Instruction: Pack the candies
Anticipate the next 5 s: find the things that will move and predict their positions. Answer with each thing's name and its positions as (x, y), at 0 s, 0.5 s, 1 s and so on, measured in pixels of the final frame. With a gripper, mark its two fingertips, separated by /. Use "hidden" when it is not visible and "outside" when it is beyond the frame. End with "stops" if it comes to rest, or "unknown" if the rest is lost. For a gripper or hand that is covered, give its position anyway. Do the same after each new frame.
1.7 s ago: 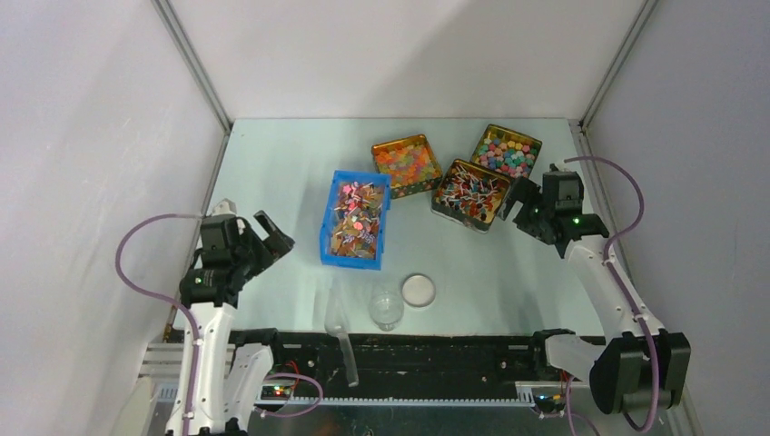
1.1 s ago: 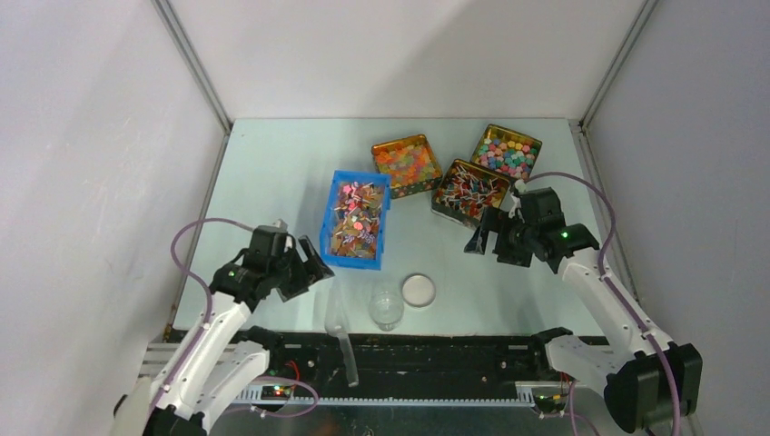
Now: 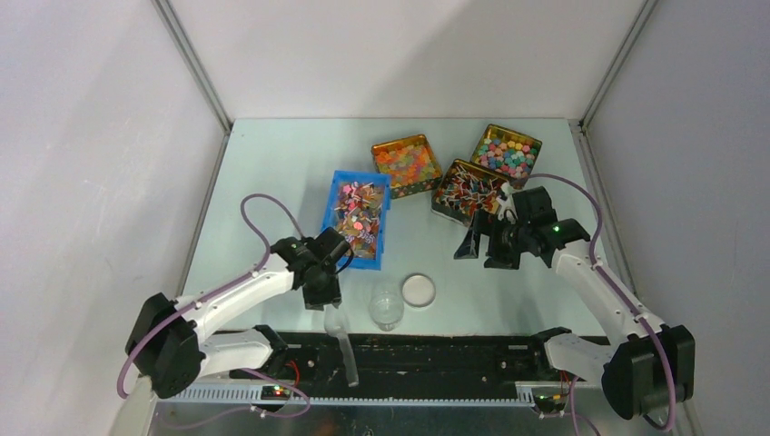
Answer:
clear plastic scoop: (340, 328) (341, 329) (343, 328) (349, 277) (352, 250) (356, 246) (357, 245) (357, 245) (358, 245) (377, 231) (395, 226)
robot's left gripper: (323, 307)/(336, 305) (324, 309)/(327, 309) (325, 306)/(325, 306) (324, 261)/(324, 261) (319, 241)/(319, 241) (332, 241)/(332, 241) (335, 243)/(335, 243) (338, 242)/(338, 242) (339, 241)/(340, 240) (345, 243)/(360, 216) (359, 242)/(377, 222)
robot's right gripper: (456, 256)/(483, 264) (452, 257)/(479, 265) (447, 253)/(474, 258) (436, 243)/(465, 237) (411, 267)/(434, 243) (389, 281)/(408, 253) (388, 281)/(403, 255) (393, 272)/(402, 256) (396, 268)/(401, 260) (407, 256)/(413, 249) (417, 254)/(424, 248)

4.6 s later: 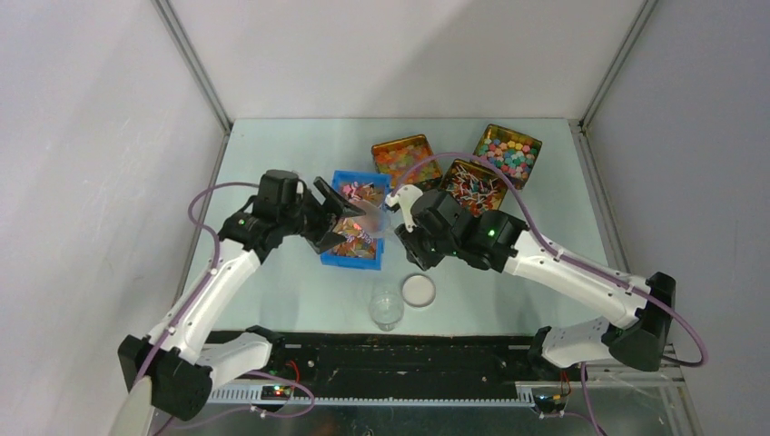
clear plastic scoop: (385, 225) (398, 227) (407, 229) (428, 224) (459, 217) (463, 218) (461, 222) (454, 227) (449, 232) (439, 237) (418, 248)
blue candy bin: (355, 219) (355, 219) (355, 219) (355, 219) (357, 220) (368, 224) stops
clear plastic jar: (385, 306) (385, 306) (385, 306) (385, 306) (385, 306) (385, 306) (385, 306) (385, 306) (385, 305) (382, 296) (366, 294)
robot's left gripper: (346, 237)/(363, 212) (362, 243)/(380, 224) (358, 243)/(380, 224) (339, 222)/(363, 209) (374, 243)/(398, 234) (396, 246)/(419, 239) (402, 244)/(428, 237) (361, 266)/(384, 262) (359, 308)/(375, 304) (366, 301)/(367, 301) (347, 300)/(349, 300)
robot's right gripper: (410, 256)/(416, 250) (421, 251)/(428, 246) (423, 250)/(430, 245) (446, 246)/(453, 243) (472, 240)/(479, 238) (476, 241)/(483, 239) (475, 245)/(483, 243) (468, 249)/(475, 247) (465, 251)/(473, 249) (455, 256)/(461, 253) (439, 266)/(446, 262)

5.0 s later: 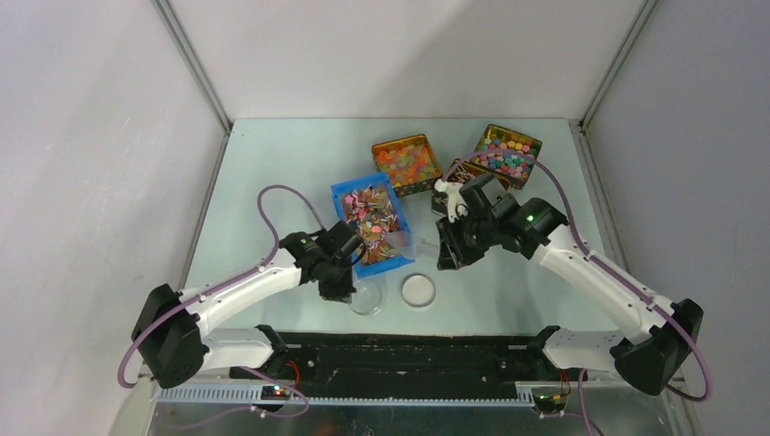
clear plastic scoop: (419, 248) (412, 252) (409, 252) (402, 252) (397, 252) (394, 253) (393, 254) (391, 252) (386, 248) (383, 245) (383, 242)
robot's left gripper: (348, 299)/(349, 299) (335, 302)/(356, 300) (342, 275)/(365, 266) (329, 262)/(348, 247) (325, 256)/(346, 242) (324, 262)/(345, 249) (336, 249)/(352, 238) (347, 246)/(354, 243) (349, 246)/(353, 244) (349, 246)/(354, 243) (342, 239)/(364, 227)
robot's right gripper: (440, 265)/(447, 261) (435, 270)/(442, 266) (435, 269)/(442, 265) (425, 266)/(432, 261) (419, 266)/(426, 260) (413, 266)/(419, 260) (413, 269)/(420, 264) (407, 266)/(414, 261) (402, 263)/(409, 258) (402, 266)/(408, 261) (409, 267)/(415, 262)

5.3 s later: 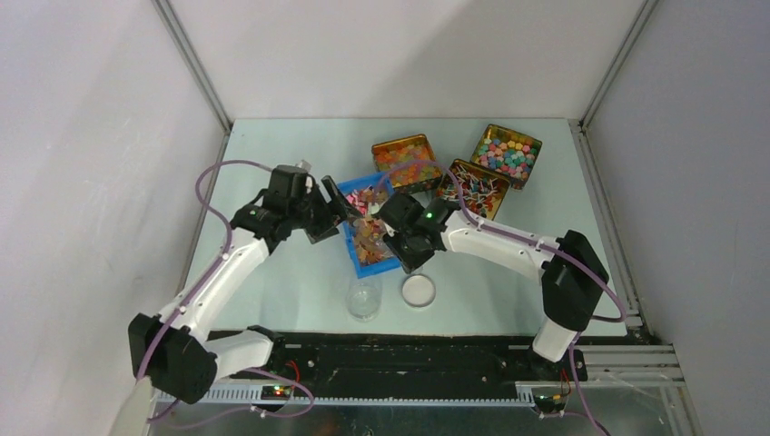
clear plastic scoop: (383, 241) (385, 243) (391, 245) (395, 248) (398, 258) (400, 275) (400, 292) (398, 307) stops
robot's left gripper: (338, 230)/(360, 214) (324, 228)/(348, 210) (313, 228)/(339, 216) (308, 232)/(336, 222) (317, 258)/(343, 247) (332, 271)/(357, 262) (318, 272)/(347, 261) stops
robot's right gripper: (408, 269)/(415, 263) (414, 273)/(421, 267) (422, 276)/(428, 270) (425, 277)/(432, 271) (430, 288)/(436, 281) (437, 302)/(443, 294) (436, 318)/(441, 310) (436, 330)/(440, 322) (434, 334)/(438, 325) (433, 333)/(437, 325) (428, 329)/(433, 321)

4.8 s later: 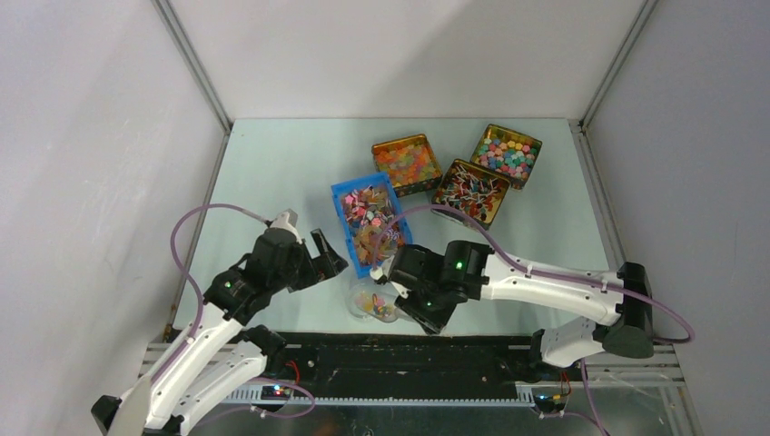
clear plastic scoop: (395, 310) (394, 308) (394, 308) (394, 308) (393, 309) (393, 311) (393, 311) (393, 311) (393, 311) (392, 310) (395, 293)
robot's right gripper: (429, 330)/(434, 322) (428, 326)/(432, 318) (430, 326)/(434, 318) (431, 327)/(435, 318) (430, 326)/(435, 317) (433, 326)/(437, 317) (430, 330)/(435, 322) (426, 330)/(431, 323) (423, 328)/(429, 322) (422, 328)/(428, 322) (424, 312)/(430, 306)

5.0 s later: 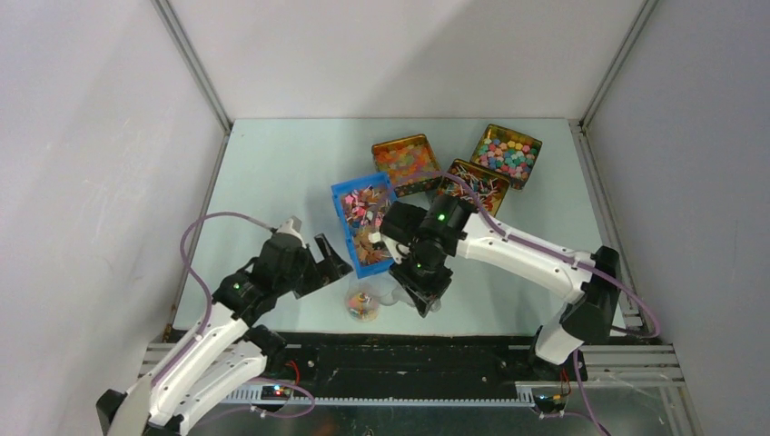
clear plastic scoop: (395, 293) (404, 267) (405, 253) (399, 254) (395, 262) (386, 255) (382, 248) (378, 242) stops
robot's left gripper: (323, 281)/(350, 268) (334, 269)/(360, 254) (335, 245)/(355, 233) (339, 247)/(352, 241) (349, 242)/(352, 240) (349, 241)/(352, 240) (350, 241)/(352, 241) (350, 241)/(352, 241) (350, 241)/(352, 240) (342, 244)/(358, 239) (330, 241)/(351, 231)
robot's right gripper: (424, 312)/(430, 306) (434, 290)/(441, 284) (428, 272)/(435, 267) (423, 278)/(429, 273) (418, 286)/(425, 281) (405, 279)/(412, 273) (401, 277)/(408, 273) (397, 273)/(404, 269) (393, 270)/(400, 266) (395, 270)/(402, 266) (401, 272)/(407, 267)

